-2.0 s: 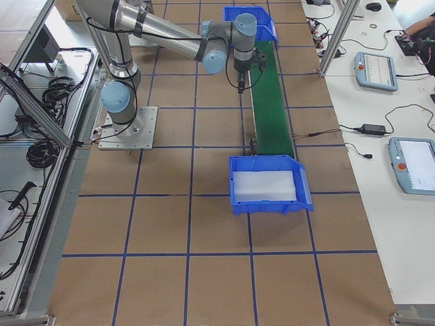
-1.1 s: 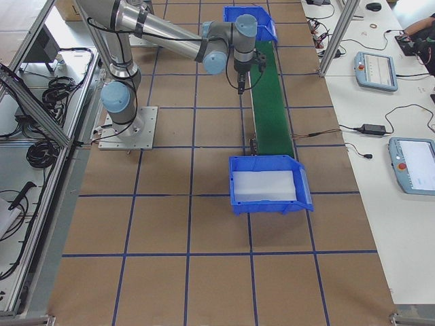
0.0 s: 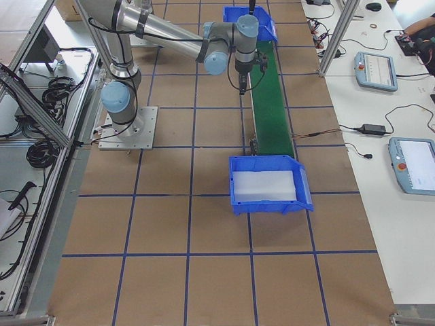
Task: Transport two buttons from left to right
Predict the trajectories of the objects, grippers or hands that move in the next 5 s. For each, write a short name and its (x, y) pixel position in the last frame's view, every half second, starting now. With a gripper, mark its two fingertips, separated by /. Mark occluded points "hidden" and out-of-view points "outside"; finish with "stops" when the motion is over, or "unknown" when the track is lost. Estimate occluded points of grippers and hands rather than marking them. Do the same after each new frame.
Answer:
robot's left gripper: (252, 7)/(251, 15) (253, 12)/(252, 20) (248, 15)/(247, 23) (243, 19)/(242, 27) (239, 24)/(239, 31) (239, 26)/(239, 31) (240, 26)/(239, 29) (242, 20)/(242, 23) (247, 9)/(247, 12) (248, 12)/(248, 15) (253, 28)/(253, 32)

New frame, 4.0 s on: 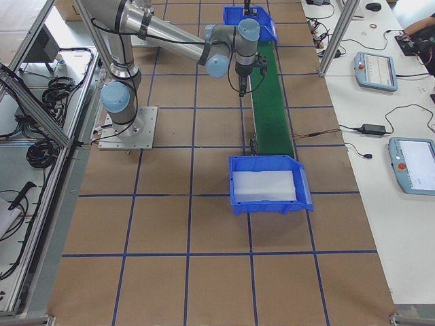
robot's left gripper: (247, 9)/(246, 12) (248, 11)/(248, 14) (252, 27)/(253, 31) (258, 38)/(258, 41) (259, 42)/(259, 45) (257, 36)/(259, 44) (251, 19)/(251, 28) outside/(248, 9) (255, 3)/(251, 11) (261, 11)/(255, 19) (260, 14)/(254, 22)
robot's right gripper: (241, 81)/(241, 95) (245, 83)/(245, 98) (246, 86)/(245, 101) (246, 84)/(243, 98) (246, 71)/(242, 84) (246, 64)/(242, 76) (247, 61)/(244, 72) (246, 62)/(242, 75) (243, 66)/(240, 78) stops

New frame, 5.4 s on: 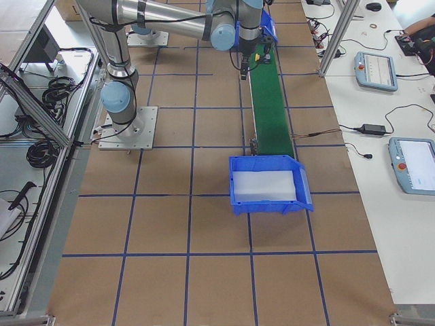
yellow push button: (263, 59) (264, 61) (264, 63) (264, 64) (264, 66) (264, 68) (264, 70) (265, 72) (265, 74) (266, 76) (266, 78)
robot's left gripper: (260, 14)/(254, 22) (259, 17)/(254, 26) (258, 20)/(253, 28) (258, 19)/(253, 28) (257, 20)/(252, 29) (255, 23)/(251, 30) (254, 23)/(252, 27) (254, 22)/(252, 26) (252, 20)/(251, 24) (249, 17)/(249, 21) (248, 14)/(248, 18)
robot's right gripper: (246, 66)/(243, 79) (246, 66)/(243, 79) (245, 68)/(242, 80) (245, 68)/(243, 80) (260, 66)/(258, 79) (267, 62)/(266, 75) (274, 60)/(274, 73) (273, 63)/(273, 76) (269, 67)/(269, 80) stops

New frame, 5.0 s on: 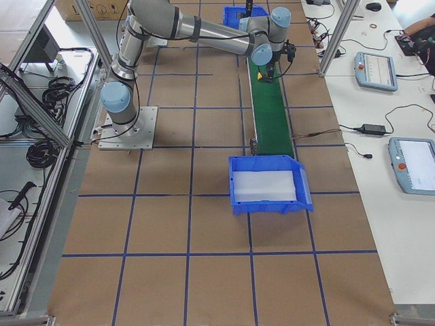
yellow push button: (266, 77) (266, 79) (267, 81) (267, 83) (267, 85) (270, 81) (267, 108) (264, 139) (267, 169) (270, 185) (269, 187)
red push button: (243, 16) (243, 18) (243, 20) hidden hidden hidden hidden (260, 46) (260, 47) (260, 49) (260, 51)
robot's left gripper: (248, 14)/(248, 19) (248, 14)/(248, 18) (250, 22)/(251, 26) (260, 29)/(261, 33) (264, 34)/(265, 38) (263, 38)/(264, 42) (262, 36)/(264, 42) (259, 16)/(260, 25) outside outside outside
robot's right gripper: (268, 68)/(268, 81) (268, 68)/(268, 81) (268, 68)/(268, 81) (266, 74)/(266, 86) (267, 77)/(267, 87) (270, 76)/(270, 82) (268, 88)/(269, 94) (264, 128)/(265, 136) (268, 171)/(270, 180) (269, 180)/(271, 188) (265, 178)/(268, 196)

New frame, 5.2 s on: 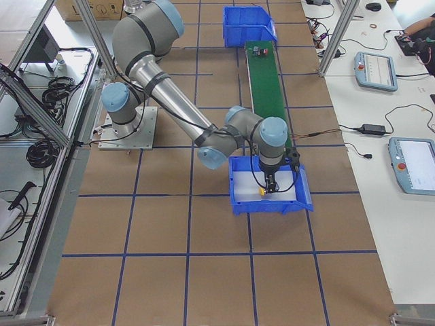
red push button: (260, 52) (261, 53) (261, 55) (261, 56) (262, 58) (262, 60) (262, 62) (262, 64) (263, 65) stops
robot's right gripper: (266, 169)/(269, 189) (268, 137)/(273, 156) (271, 86)/(276, 101) (263, 69)/(269, 83) (256, 67)/(260, 81) stops

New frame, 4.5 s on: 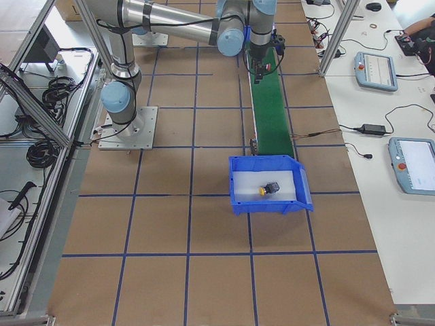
red push button: (263, 67) (263, 69) (263, 70) (264, 72) (264, 74) (264, 76) (264, 78) (266, 78) (270, 75) (273, 81) (275, 113)
robot's right gripper: (253, 68)/(256, 82) (255, 66)/(258, 80) (265, 54)/(269, 67) (267, 57)/(268, 69) (267, 60)/(265, 72) (267, 66)/(263, 78) (265, 71)/(261, 83) (262, 76)/(258, 84) (266, 70)/(264, 75) (270, 78)/(269, 83) (268, 119)/(269, 126)

